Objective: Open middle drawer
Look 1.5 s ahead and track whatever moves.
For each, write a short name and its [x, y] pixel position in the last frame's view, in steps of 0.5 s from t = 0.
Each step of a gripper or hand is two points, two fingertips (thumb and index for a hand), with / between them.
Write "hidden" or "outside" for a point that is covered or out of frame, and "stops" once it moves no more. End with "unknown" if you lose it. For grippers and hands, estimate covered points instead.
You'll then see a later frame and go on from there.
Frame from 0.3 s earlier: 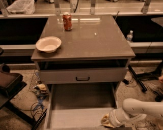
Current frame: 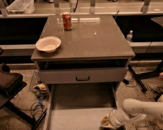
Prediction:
robot gripper: [101, 123]/[102, 126] [101, 122]/[102, 126] [100, 120]/[102, 127] [100, 117]/[102, 129]
human hand: [161, 77]/[159, 76] [159, 79]/[158, 77] [156, 82]/[153, 79] [154, 84]/[149, 81]

